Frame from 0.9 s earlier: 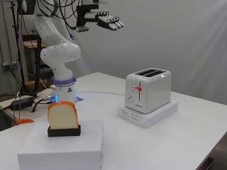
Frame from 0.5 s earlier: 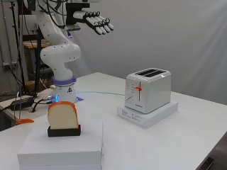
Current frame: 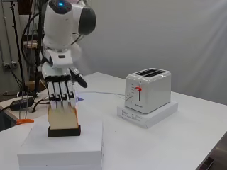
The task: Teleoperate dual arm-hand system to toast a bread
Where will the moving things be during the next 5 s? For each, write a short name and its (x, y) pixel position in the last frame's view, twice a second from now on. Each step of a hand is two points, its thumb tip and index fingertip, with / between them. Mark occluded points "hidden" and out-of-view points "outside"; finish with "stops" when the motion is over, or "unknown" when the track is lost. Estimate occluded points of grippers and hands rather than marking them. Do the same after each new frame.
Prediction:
slice of bread: (63, 118) (83, 100) (102, 82) (136, 66) (165, 60) (159, 64) (155, 68) (154, 73) (153, 75) (153, 75) (153, 80)
red toaster lever: (138, 89) (138, 89) (138, 89) (138, 89) (138, 89) (138, 89) (138, 89) (138, 89) hidden hidden (139, 98)
five-fingered robot hand: (86, 86)/(73, 107) (95, 78)/(88, 88) (104, 70)/(103, 70) (131, 62)/(137, 59) (161, 58)/(171, 58) (154, 60)/(164, 59) (152, 62)/(164, 62) (154, 64)/(169, 63) (148, 87)/(160, 92) (140, 91)/(151, 94) (138, 104)/(148, 112)

